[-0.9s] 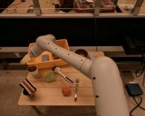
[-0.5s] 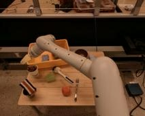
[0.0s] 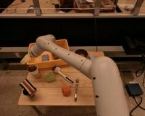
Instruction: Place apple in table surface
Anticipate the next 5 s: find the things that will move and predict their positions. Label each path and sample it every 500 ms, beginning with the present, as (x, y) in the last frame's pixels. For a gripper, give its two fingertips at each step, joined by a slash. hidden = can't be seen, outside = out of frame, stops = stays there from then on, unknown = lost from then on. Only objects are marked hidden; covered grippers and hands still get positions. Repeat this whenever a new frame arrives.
robot's right gripper: (33, 54)/(22, 63) (33, 54)/(22, 63) (33, 54)/(22, 63) (33, 54)/(22, 63) (41, 58)/(27, 65) (57, 65)/(41, 71) (68, 69)/(50, 73) (67, 69)/(49, 74) (68, 78)/(52, 82) (69, 87)/(54, 90) (70, 89)/(55, 91)

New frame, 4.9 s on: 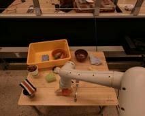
red apple: (66, 91) (66, 91) (67, 91) (67, 91) (68, 81) (69, 73) (63, 77) (61, 89) (62, 92) (62, 92) (60, 94)
robot's right gripper: (70, 90)/(55, 92) (68, 90)/(59, 91) (64, 91)/(62, 91) (64, 89)/(63, 90) (67, 80)/(66, 80) (68, 71)/(67, 71) (61, 75)/(60, 75) (58, 89)/(57, 89) (61, 92)/(57, 93) (66, 90)/(52, 93) (67, 91)/(51, 94)

